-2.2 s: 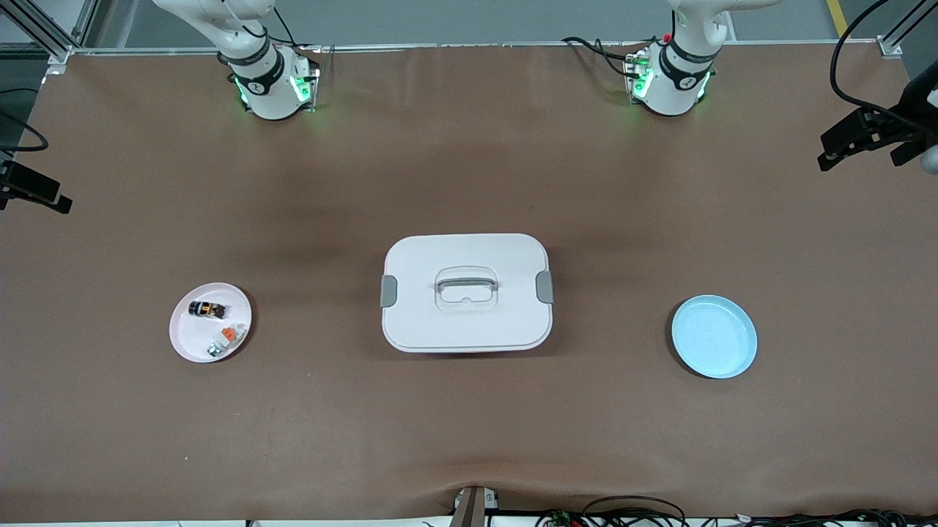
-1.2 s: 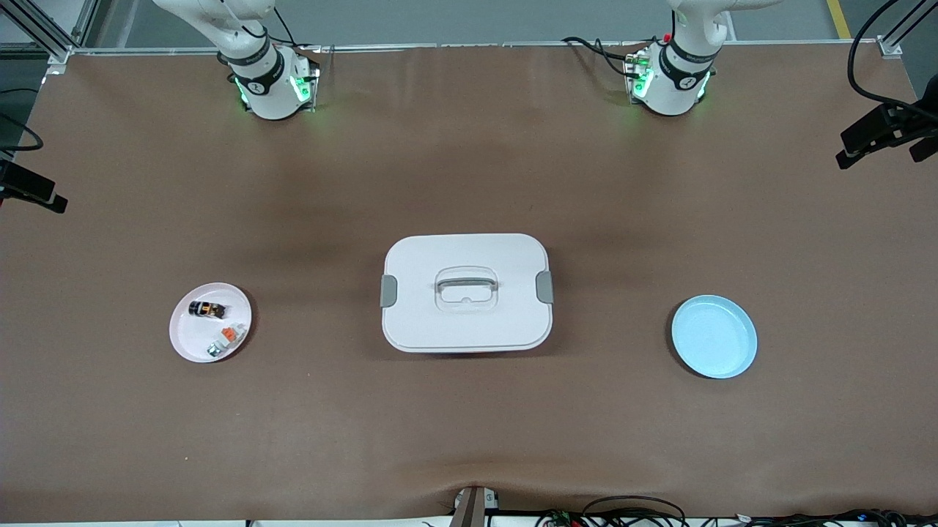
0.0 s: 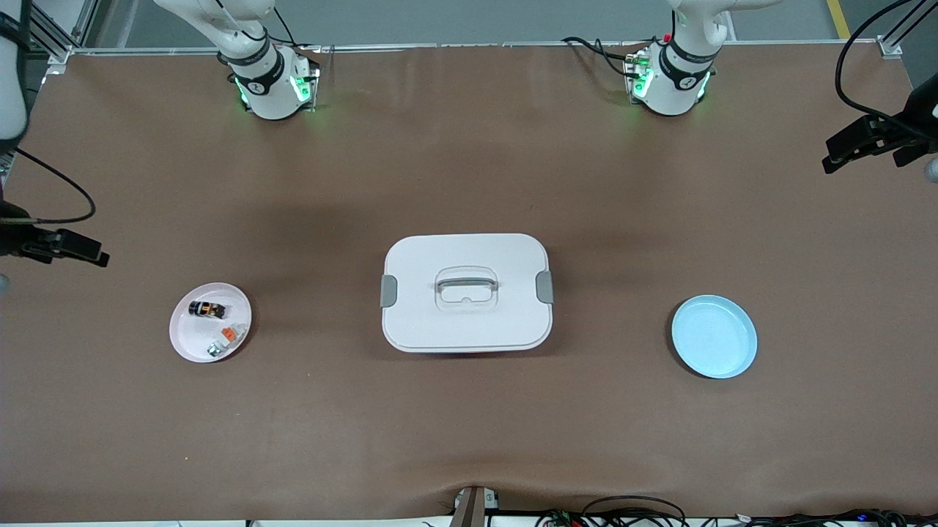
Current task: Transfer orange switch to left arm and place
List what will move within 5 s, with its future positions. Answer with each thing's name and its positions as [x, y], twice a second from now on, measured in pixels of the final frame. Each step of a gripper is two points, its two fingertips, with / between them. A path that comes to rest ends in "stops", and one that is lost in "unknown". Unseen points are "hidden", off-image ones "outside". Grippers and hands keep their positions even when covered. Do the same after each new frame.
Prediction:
robot's left gripper: [827, 168]/[892, 162] [825, 169]/[890, 163] [825, 170]/[890, 164] [823, 175]/[887, 169] [819, 178]/[884, 172] [819, 178]/[883, 173] [817, 178]/[881, 173] [818, 177]/[883, 171] [818, 177]/[883, 171] [816, 177]/[880, 172] [809, 179]/[873, 175]
robot's right gripper: [54, 259]/[105, 262] [101, 276]/[143, 280] [122, 299]/[162, 301] [137, 309]/[176, 311] [157, 307]/[195, 309] [175, 304]/[209, 308] [185, 305]/[219, 308] [186, 306]/[220, 309] [187, 307]/[221, 310] stops

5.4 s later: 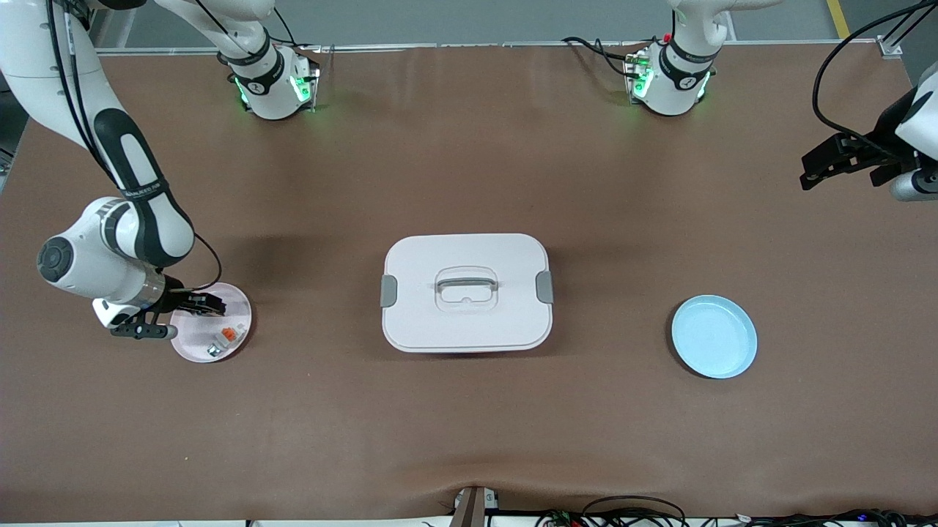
black and orange switch: [207, 309] [235, 294] [264, 278] [304, 265] [344, 252] [385, 239] [418, 235] [452, 232] [463, 238] [474, 239] [489, 244]
robot's left gripper: [805, 185]/[869, 182] [805, 186]/[869, 182] [805, 186]/[869, 182] [805, 186]/[869, 182] [805, 186]/[870, 182] [777, 185]/[840, 185] [690, 190]/[740, 200] [588, 201]/[633, 215] [549, 213]/[588, 231] [506, 232]/[541, 247] [490, 236]/[525, 248]
robot's right gripper: [194, 308]/[219, 309] [185, 293]/[211, 299] [245, 262]/[271, 278] [293, 247]/[316, 271] [341, 229]/[357, 259] [381, 218]/[391, 252] [415, 206]/[420, 242] [452, 204]/[456, 241] [462, 213]/[464, 250] [477, 214]/[477, 252] [492, 218]/[491, 256]

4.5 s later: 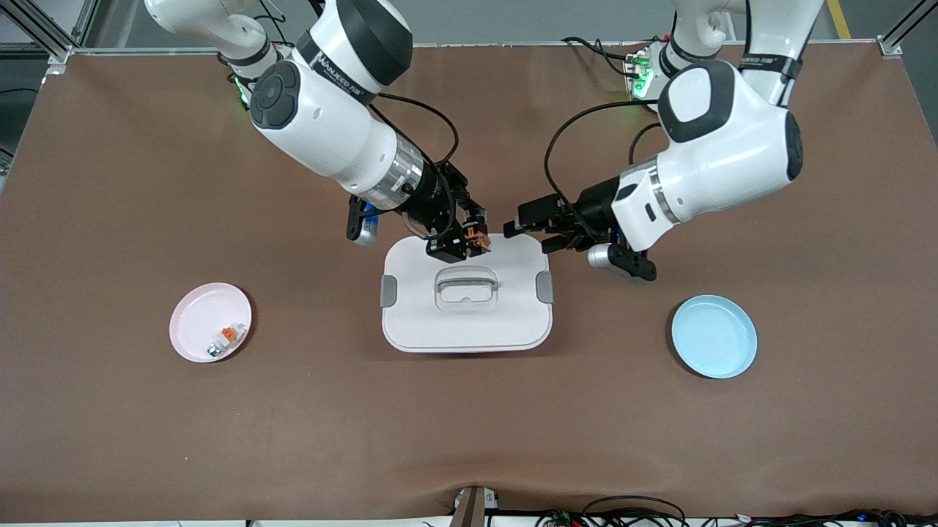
black and orange switch: [475, 239] [489, 244] [492, 247] [492, 249] [514, 235] [561, 230] [639, 243] [694, 269] [722, 290] [717, 305] [718, 318]
robot's left gripper: [505, 232]/[540, 247] [489, 235]/[524, 248] [480, 240]/[511, 250] [478, 242]/[494, 247] [485, 236]/[502, 241] [555, 228]/[571, 231] [635, 254]/[650, 247] [696, 282]/[708, 267] [720, 309]/[726, 291] [726, 314]/[735, 298] [717, 315]/[733, 304]
robot's right gripper: [477, 214]/[477, 252] [492, 218]/[491, 256] [494, 219]/[492, 257] [493, 220]/[491, 258] [500, 214]/[498, 252] [497, 210]/[494, 261] [487, 215]/[495, 262] [431, 240]/[458, 275] [352, 260]/[391, 284] [260, 264]/[307, 275] [172, 263]/[226, 265]

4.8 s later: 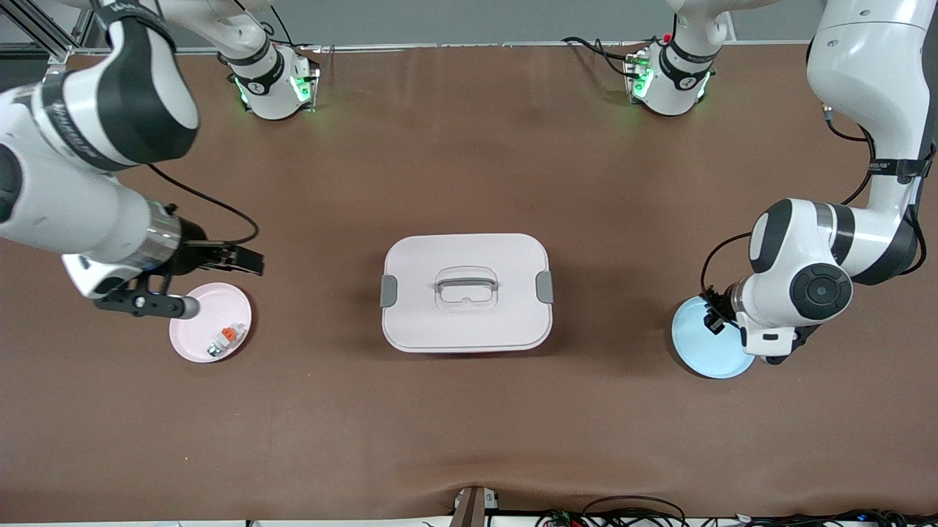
black and orange switch: [715, 313] [723, 325] [725, 335] stops
robot's left gripper: [713, 314]/[726, 300] [721, 329]/[738, 319] [724, 343]/[739, 334] [716, 342]/[730, 333] [709, 343]/[744, 323] [746, 318]/[790, 297] [764, 279]/[814, 259] [794, 230]/[852, 210] [819, 207]/[881, 193] [820, 185]/[884, 173] [824, 181]/[888, 169]
robot's right gripper: [207, 264]/[257, 269] [133, 251]/[190, 250] [53, 230]/[114, 229] [34, 223]/[94, 223] [38, 216]/[98, 217] [41, 216]/[102, 218] [26, 214]/[87, 218] [17, 213]/[79, 217] [13, 211]/[77, 213] stops

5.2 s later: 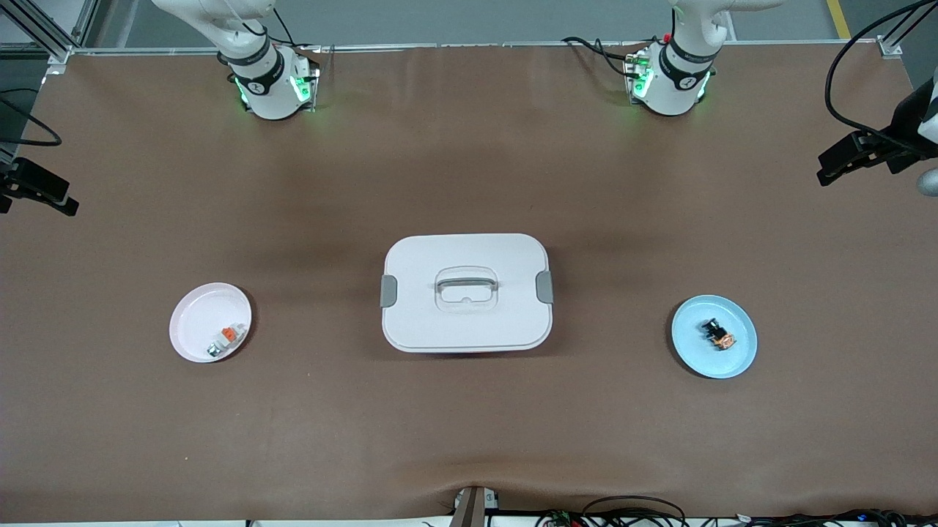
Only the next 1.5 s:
robot's left gripper: [823, 181]/[887, 169] [813, 179]/[875, 170] [796, 167]/[860, 162] [794, 160]/[859, 157]

